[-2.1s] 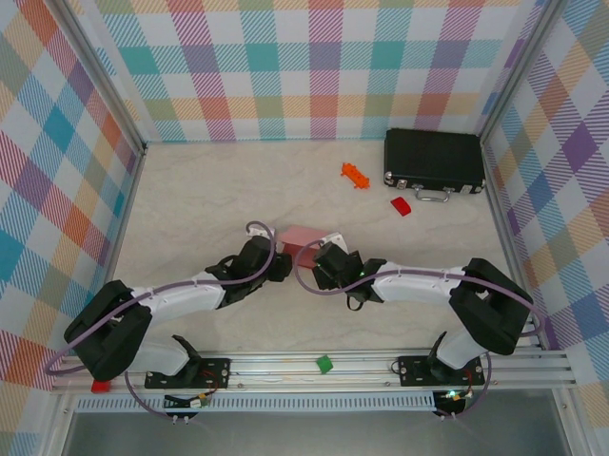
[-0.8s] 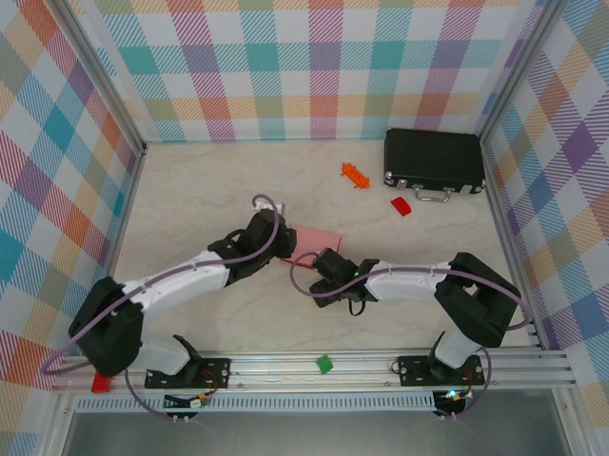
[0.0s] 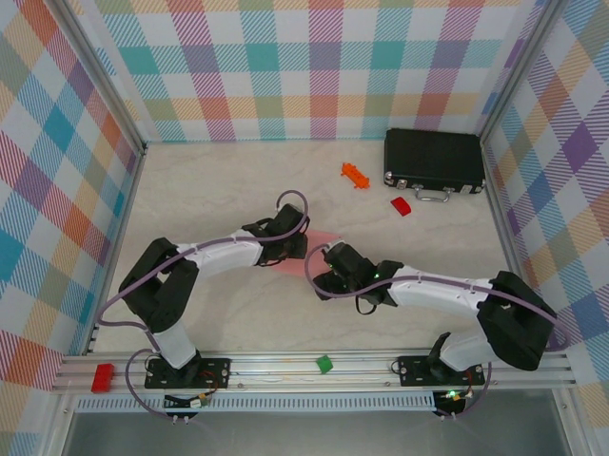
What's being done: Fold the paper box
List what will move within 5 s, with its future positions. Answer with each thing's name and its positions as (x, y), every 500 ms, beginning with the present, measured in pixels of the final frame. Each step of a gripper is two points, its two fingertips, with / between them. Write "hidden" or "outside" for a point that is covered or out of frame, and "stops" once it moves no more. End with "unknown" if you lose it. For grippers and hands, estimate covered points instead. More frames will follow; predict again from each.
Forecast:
pink paper box: (309, 253) (310, 254) (309, 248) (309, 246) (309, 245) (309, 245) (308, 252) (307, 250) (305, 249) (304, 247) (299, 239)
robot's left gripper: (289, 243)/(299, 244) (275, 239)/(294, 240) (278, 251)/(294, 250) (286, 268)/(305, 265) (260, 236)/(285, 233) (274, 237)/(289, 238) (276, 253)/(289, 251) (274, 243)/(287, 242) (280, 243)/(289, 242) (279, 240)/(286, 238) (276, 234)/(283, 231)
robot's right gripper: (321, 282)/(345, 271) (330, 260)/(349, 259) (321, 245)/(334, 244) (317, 225)/(337, 222) (335, 229)/(355, 231) (324, 248)/(340, 254) (317, 244)/(330, 249) (316, 245)/(326, 249) (315, 249)/(322, 253) (313, 244)/(319, 248) (306, 228)/(312, 232)

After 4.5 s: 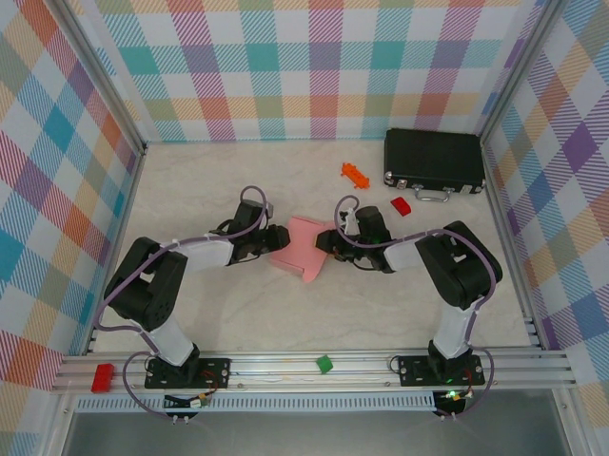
pink paper box: (304, 247) (299, 239) (296, 233) stops
robot's left gripper: (279, 240)/(286, 238) (276, 234)/(283, 231) (279, 238)/(286, 235) (266, 242)/(276, 239) (245, 221)/(273, 216) (270, 216)/(302, 218) (263, 213)/(295, 214) (266, 213)/(297, 214) (269, 217)/(300, 219) (272, 212)/(303, 215) (284, 216)/(310, 223)
robot's right gripper: (313, 244)/(318, 248) (306, 228)/(312, 232) (288, 213)/(294, 217) (292, 208)/(300, 212) (319, 203)/(331, 206) (334, 226)/(347, 230) (312, 216)/(321, 221) (297, 217)/(307, 222) (297, 217)/(307, 222) (312, 197)/(325, 204) (360, 219)/(374, 228)

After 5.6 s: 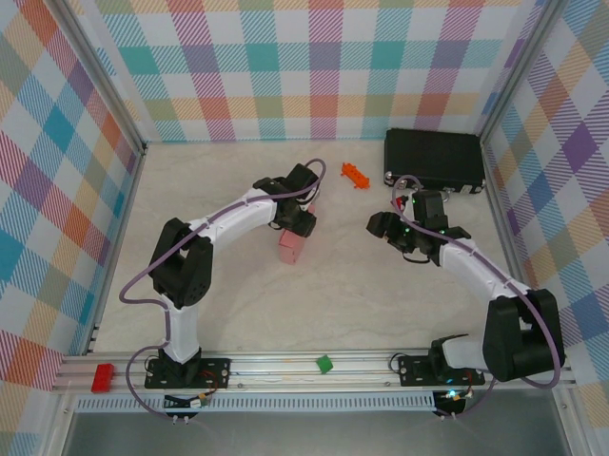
pink paper box: (296, 233) (308, 241) (313, 246) stops
robot's left gripper: (291, 222)/(305, 228) (310, 231)/(316, 242) (316, 239)/(317, 250) (321, 232)/(318, 258) (322, 205)/(327, 240) (254, 199)/(286, 210) (261, 232)/(287, 237) (271, 234)/(292, 237) (277, 237)/(290, 239) stops
robot's right gripper: (370, 226)/(385, 235) (377, 231)/(393, 240) (379, 238)/(396, 247) (380, 240)/(398, 249) (375, 224)/(394, 227) (351, 217)/(366, 212) (347, 235)/(361, 229) (343, 237)/(355, 233) (345, 236)/(352, 234) (343, 239)/(349, 237) (342, 239)/(345, 238)

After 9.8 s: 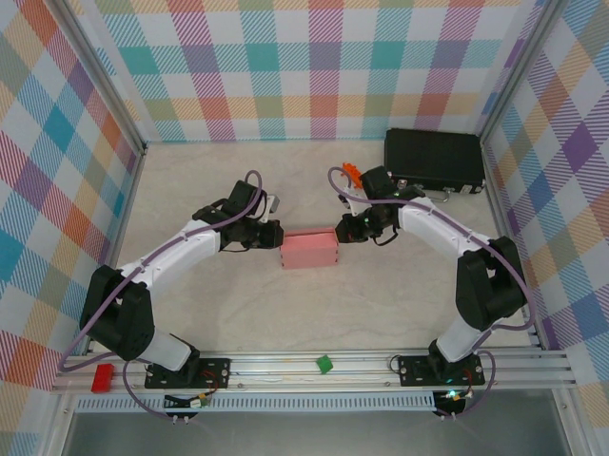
pink paper box: (309, 249) (309, 252) (307, 253) (307, 253) (308, 253) (308, 255) (308, 255) (308, 256) (304, 255) (292, 238) (289, 237)
robot's left gripper: (278, 240)/(281, 240) (278, 248)/(280, 248) (274, 249)/(277, 249) (274, 249)/(277, 249) (275, 248)/(278, 249) (274, 248)/(283, 249) (269, 241)/(287, 241) (276, 254)/(288, 253) (280, 264)/(289, 265) (270, 275)/(281, 275) (201, 236)/(230, 231)
robot's right gripper: (337, 240)/(338, 240) (337, 247)/(340, 247) (336, 250)/(348, 248) (332, 236)/(344, 234) (330, 236)/(342, 235) (331, 242)/(342, 241) (331, 246)/(342, 245) (330, 253)/(340, 251) (332, 265)/(340, 262) (346, 269)/(360, 265) (404, 233)/(425, 237)

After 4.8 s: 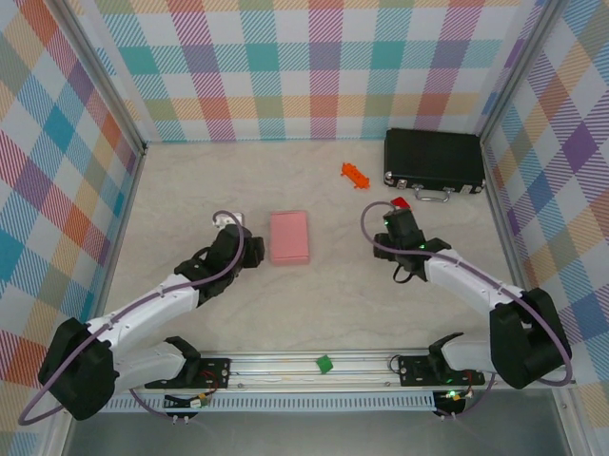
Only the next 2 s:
robot's left gripper: (232, 243)/(254, 241) (183, 230)/(218, 224) (191, 231)/(223, 229) (198, 229)/(228, 228) (198, 227)/(229, 226)
robot's right gripper: (382, 243)/(400, 244) (417, 227)/(441, 231) (412, 222)/(436, 224) (404, 222)/(434, 223) (403, 219)/(434, 219)

